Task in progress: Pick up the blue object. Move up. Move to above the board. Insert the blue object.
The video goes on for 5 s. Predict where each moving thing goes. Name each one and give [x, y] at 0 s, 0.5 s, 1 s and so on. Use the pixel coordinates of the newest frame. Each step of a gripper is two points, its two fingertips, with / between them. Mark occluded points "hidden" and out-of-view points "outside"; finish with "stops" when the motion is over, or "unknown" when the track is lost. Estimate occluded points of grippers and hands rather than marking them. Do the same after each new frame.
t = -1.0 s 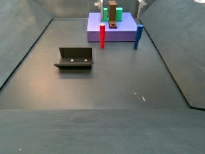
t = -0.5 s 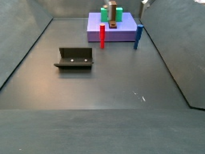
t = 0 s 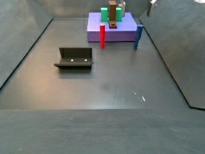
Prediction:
blue peg: [138, 37] [138, 37] [138, 37] [139, 37] [141, 36] [141, 35] [141, 34] [142, 33] hidden hidden hidden
gripper: [122, 15]/[146, 15] [128, 19]/[150, 20] [130, 27]/[151, 27] [130, 33]/[150, 33] [135, 32]/[144, 33] [136, 32]/[145, 32] [136, 33]/[146, 33] [138, 25]/[147, 25] outside outside outside

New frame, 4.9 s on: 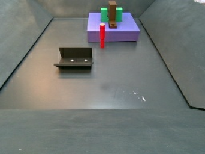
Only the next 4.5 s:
blue peg: hidden hidden hidden hidden hidden [111, 1] [111, 3] [111, 6] [110, 7] [110, 8]
gripper: outside outside outside outside outside outside [106, 0]/outside [106, 4]/[113, 3] [106, 5]/[113, 5] [105, 8]/[112, 7]

